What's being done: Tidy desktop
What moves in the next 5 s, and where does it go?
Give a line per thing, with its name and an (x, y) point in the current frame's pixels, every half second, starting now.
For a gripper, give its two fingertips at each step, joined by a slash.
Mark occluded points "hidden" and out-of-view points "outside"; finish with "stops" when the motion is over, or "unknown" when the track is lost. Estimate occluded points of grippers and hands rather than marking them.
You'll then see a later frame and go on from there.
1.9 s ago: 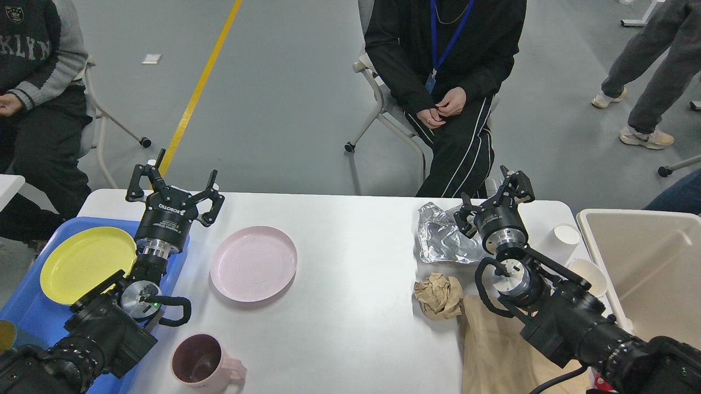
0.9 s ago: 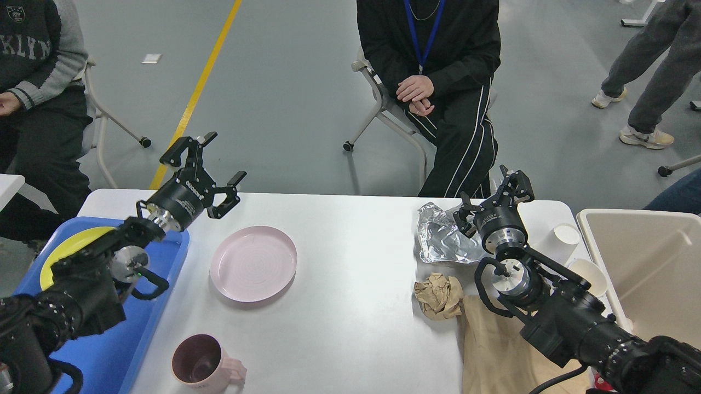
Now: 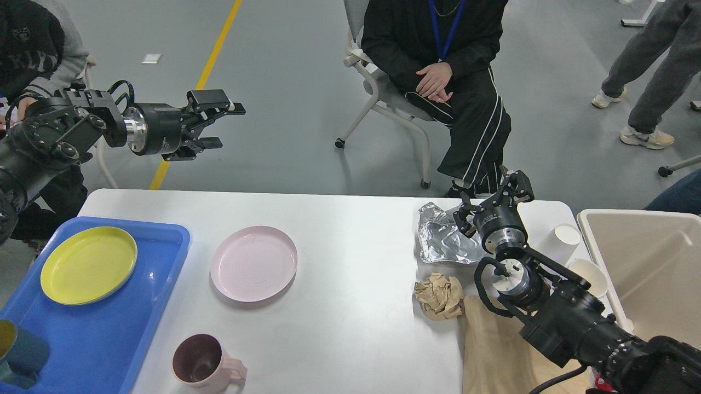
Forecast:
robot's left gripper: (245, 105)/(223, 135) (261, 116)/(236, 145) (272, 194)/(230, 206) (267, 190)/(223, 200) (270, 194)/(227, 204) (272, 197)/(229, 206) (273, 200)/(230, 209) (271, 212)/(228, 222) (279, 224)/(237, 235) (295, 281)/(254, 296) (228, 327)/(180, 325)

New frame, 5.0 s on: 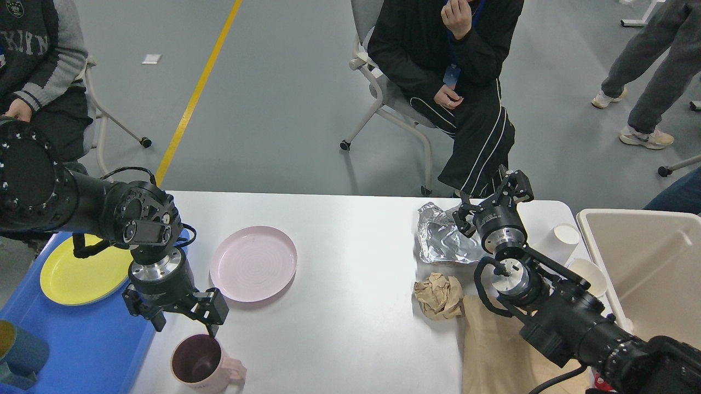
pink mug: (206, 364) (206, 364) (206, 364) (206, 364) (206, 365) (199, 374) (200, 358) (180, 289) (127, 304) (94, 341) (76, 354)
robot's left gripper: (223, 328)/(174, 325) (201, 356)/(153, 344) (203, 363)/(159, 351) (189, 368)/(155, 360) (192, 367)/(165, 360) (185, 372)/(185, 372) (187, 359)/(187, 359) (171, 298)/(171, 298) (106, 288)/(106, 288) (77, 345)/(77, 345) (60, 356)/(53, 357)

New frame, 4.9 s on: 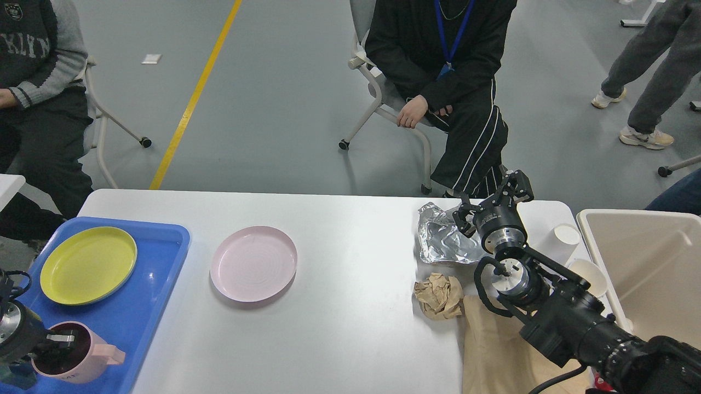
robot's left gripper: (57, 356)/(53, 357) (81, 355)/(23, 364) (74, 309)/(15, 324) (164, 255)/(116, 275) (228, 259)/(194, 285) (241, 271)/(209, 296) (223, 281)/(193, 303) (220, 285)/(204, 297) (216, 281)/(210, 286) (216, 284)/(210, 290) (215, 287)/(215, 287)

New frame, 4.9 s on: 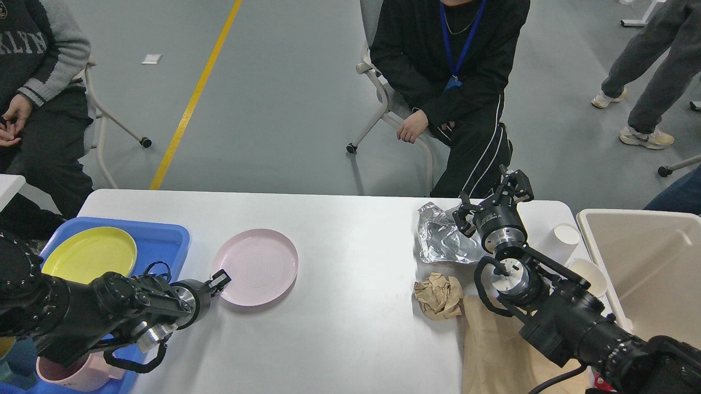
pink plate: (255, 268) (257, 271) (227, 263) (137, 238) (99, 246) (80, 257) (84, 265) stops
robot's left gripper: (215, 287)/(215, 287) (215, 288)/(215, 288) (186, 272)/(186, 272) (78, 239)/(78, 239) (37, 268)/(37, 268) (22, 266)/(13, 271) (33, 261)/(4, 278) (58, 204)/(36, 227) (37, 132)/(29, 169) (82, 74)/(104, 114) (124, 67)/(150, 110)

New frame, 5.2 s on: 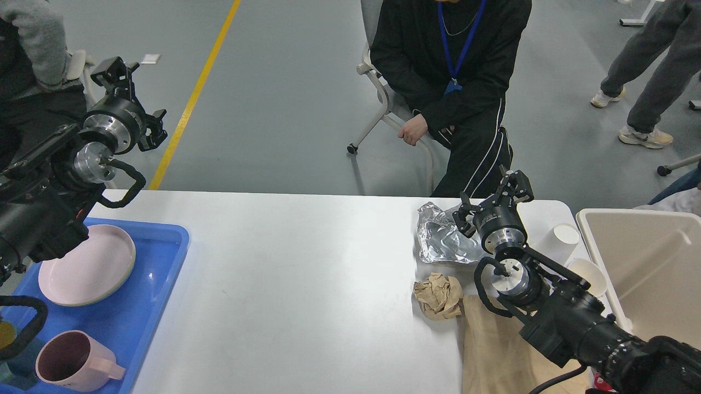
robot's left gripper: (135, 64)/(160, 106) (152, 62)/(177, 104) (181, 83)/(203, 124) (182, 145)/(210, 177) (123, 120)/(165, 142) (144, 122)/(182, 147) (180, 146)/(219, 169) (192, 154)/(229, 178) (197, 146)/(237, 169) (191, 151)/(232, 171) (191, 151)/(232, 171)

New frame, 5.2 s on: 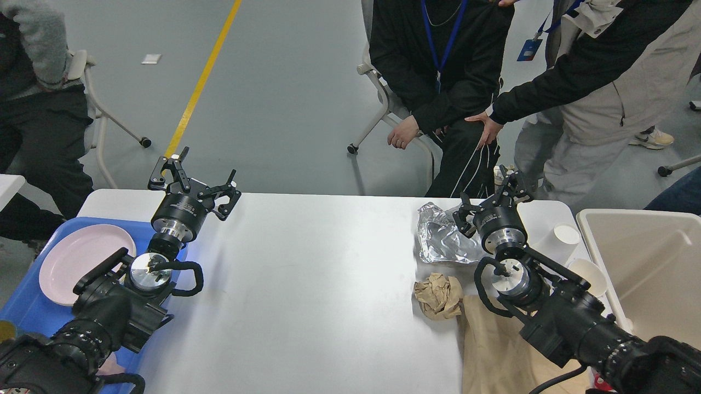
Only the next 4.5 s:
robot's left gripper: (190, 150)/(232, 170) (194, 161)/(237, 180) stops
robot's right gripper: (500, 166)/(464, 190) (499, 166)/(464, 190) (500, 166)/(464, 190) (499, 166)/(464, 190) (510, 134)/(472, 159) (561, 37)/(518, 72) (458, 80)/(489, 102) (425, 130)/(464, 149) (476, 235)/(530, 240) (484, 248)/(541, 254)

